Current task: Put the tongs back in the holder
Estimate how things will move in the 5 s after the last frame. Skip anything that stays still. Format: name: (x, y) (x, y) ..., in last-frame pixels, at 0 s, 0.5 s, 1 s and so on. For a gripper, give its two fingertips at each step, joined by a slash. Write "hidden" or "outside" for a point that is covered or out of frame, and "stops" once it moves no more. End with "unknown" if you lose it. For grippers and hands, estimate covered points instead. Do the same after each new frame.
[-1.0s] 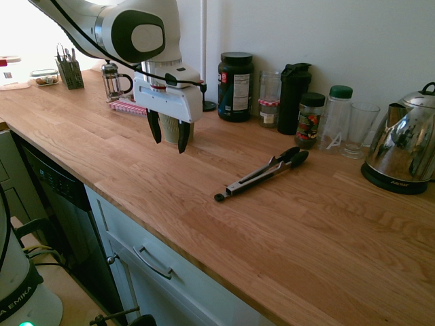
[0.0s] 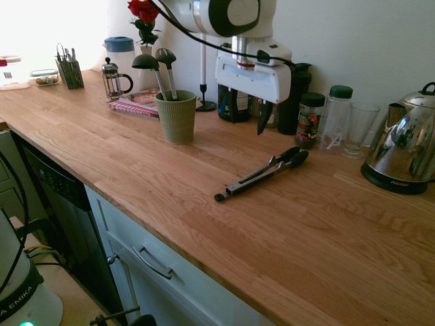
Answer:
black and silver tongs: (266, 173) (266, 173) (266, 173) (266, 173) (263, 171) (264, 157) (258, 116) (241, 71) (206, 49) (194, 57) (193, 77)
gripper: (259, 130)/(236, 120) (279, 156)/(256, 145) (282, 165)/(259, 153) (280, 165)/(265, 157) (275, 162)/(271, 160) (274, 148)/(274, 148) (265, 102)/(265, 102) (229, 23)/(229, 23) (196, 19)/(196, 19) (190, 36)/(190, 36) (193, 62)/(193, 62)

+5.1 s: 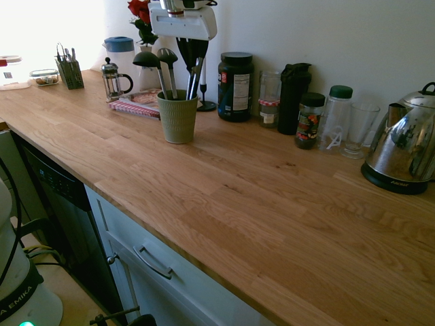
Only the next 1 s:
gripper: (192, 65)/(192, 65) (192, 67)/(191, 67) (186, 47)/(180, 46)

